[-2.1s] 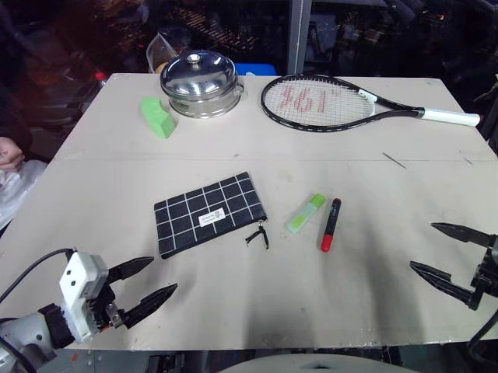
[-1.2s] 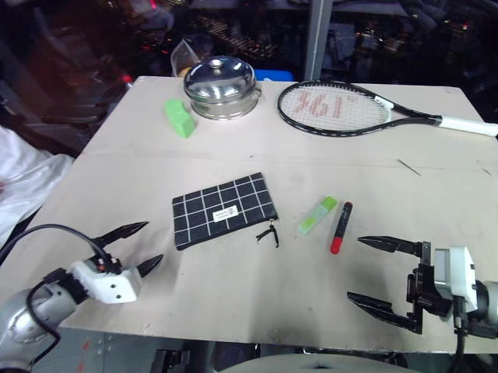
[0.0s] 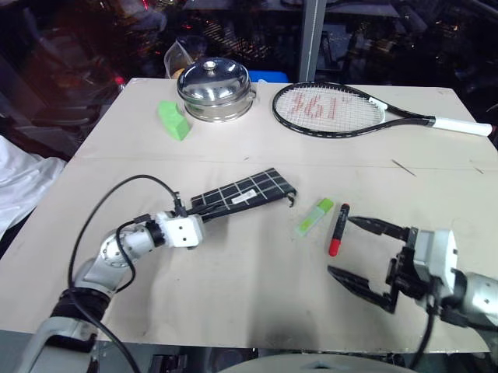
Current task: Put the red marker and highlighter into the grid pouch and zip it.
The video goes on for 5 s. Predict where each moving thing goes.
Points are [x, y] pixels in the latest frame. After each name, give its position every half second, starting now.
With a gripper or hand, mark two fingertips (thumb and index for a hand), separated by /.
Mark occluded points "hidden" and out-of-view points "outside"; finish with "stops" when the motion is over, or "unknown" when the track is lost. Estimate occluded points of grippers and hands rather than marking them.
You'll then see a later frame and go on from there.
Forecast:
black grid pouch: [244, 194] [267, 192] [274, 192] [280, 195] [287, 199] [304, 198] [310, 189] [305, 176] [302, 181] [296, 172] [282, 166]
left gripper: [220, 204]/[223, 207] [241, 203]/[241, 207] [248, 204]/[249, 208] [251, 204]/[252, 208] [258, 202]/[258, 205] [276, 198]/[277, 202] [281, 191]/[281, 195] [274, 184]/[275, 188] [276, 186]/[277, 190] [271, 178]/[272, 182] [257, 171]/[258, 175]
right gripper: [327, 267]/[347, 218] [306, 207]/[329, 196] [301, 193]/[316, 189] [304, 198]/[308, 195] [293, 204]/[296, 202] [274, 207]/[277, 205] [286, 202]/[288, 198] [321, 186]/[324, 183] [309, 189]/[313, 185] [292, 192]/[312, 160] [312, 214]/[330, 195]

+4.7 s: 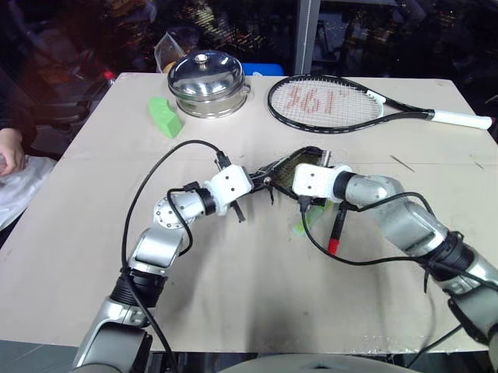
black grid pouch: [294, 173] [275, 162] [280, 166] [289, 168] [299, 170] [269, 152] [256, 148] [262, 152] [283, 165] [303, 175] [306, 171]
red-capped black marker: [338, 229] [334, 228] [334, 228] [318, 202] [303, 175] [270, 151] [258, 145] [264, 150] hidden hidden hidden
green highlighter: [311, 217] [308, 215] [302, 212] [302, 213] [301, 214] [301, 212] [300, 213] [311, 209] [310, 192] [306, 175] [310, 172]
left gripper: [268, 175]/[269, 179] [250, 169]/[251, 173] [254, 171]/[256, 175] [265, 174]/[267, 178] [276, 177]/[277, 180] [247, 157]/[249, 161] [237, 152]/[240, 155] [242, 158]/[244, 161] [261, 169]/[262, 172] [277, 177]/[278, 181] [276, 167]/[277, 171]
right gripper: [293, 192]/[311, 162] [324, 228]/[342, 217] [328, 227]/[335, 222] [313, 204]/[319, 198] [298, 181]/[303, 174] [278, 194]/[293, 182] [281, 218]/[306, 209] [305, 215]/[315, 207] [306, 197]/[310, 188] [304, 182]/[310, 166] [286, 220]/[300, 197]
human hand on the left: outside [2, 161]/[11, 171] [9, 153]/[20, 162] [6, 155]/[16, 165] [3, 157]/[12, 167] [2, 157]/[12, 167] [1, 160]/[10, 170] [16, 151]/[29, 160] [13, 152]/[26, 161] [8, 155]/[18, 165] [4, 159]/[15, 169]
human hand on the right: [0, 159]/[4, 174] [0, 159]/[9, 178] [1, 157]/[18, 170] [0, 157]/[15, 172] [0, 156]/[12, 174] [0, 157]/[12, 174] [0, 158]/[9, 177] [10, 154]/[28, 166] [7, 156]/[25, 167] [1, 159]/[18, 172] [0, 162]/[15, 176]

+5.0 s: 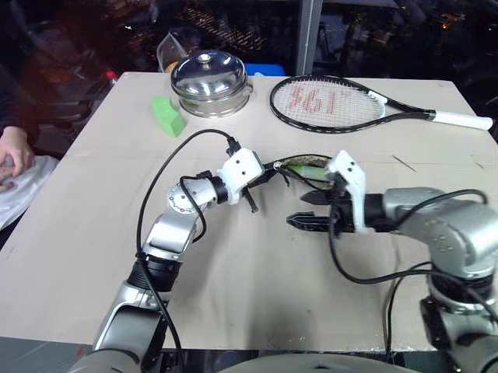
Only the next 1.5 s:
black grid pouch: [306, 171] [310, 168] [310, 169] [294, 184]
left gripper: [276, 167]/[277, 171] [279, 170]/[280, 174] [283, 170]/[284, 174] [261, 185]/[268, 203]
right gripper: [286, 220]/[300, 197] [275, 191]/[281, 182] [322, 180]/[324, 177] [355, 208]/[369, 192]

